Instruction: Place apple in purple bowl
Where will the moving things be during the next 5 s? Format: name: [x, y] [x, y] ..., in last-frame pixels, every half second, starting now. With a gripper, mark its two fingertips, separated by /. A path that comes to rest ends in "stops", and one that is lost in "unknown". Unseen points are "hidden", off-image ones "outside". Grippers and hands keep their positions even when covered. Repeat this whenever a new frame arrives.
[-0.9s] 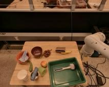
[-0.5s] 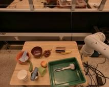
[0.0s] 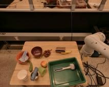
robot's right gripper: [84, 62]/[81, 51] [84, 62]/[81, 51] [84, 62]/[81, 51] [83, 62]/[78, 52] [73, 63]/[65, 55] [61, 64]/[52, 58] [62, 64]/[52, 58] [60, 63]/[50, 58] [51, 61]/[41, 58] [47, 62]/[38, 59] [46, 62]/[37, 60]

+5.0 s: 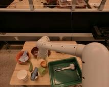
red-yellow apple: [44, 64] [44, 64] [44, 64] [44, 64] [44, 64] [44, 64] [44, 64] [44, 64] [45, 63] [44, 56] [38, 49]
robot's right gripper: [46, 62]/[37, 60] [46, 63]/[36, 61] [46, 64]/[36, 62] [47, 65]/[38, 63] [48, 64]/[39, 62] [48, 63]/[39, 61] [47, 64]/[39, 62] [45, 64]/[42, 63] [45, 62]/[41, 60] [45, 56]/[41, 52] [40, 50]/[36, 45]

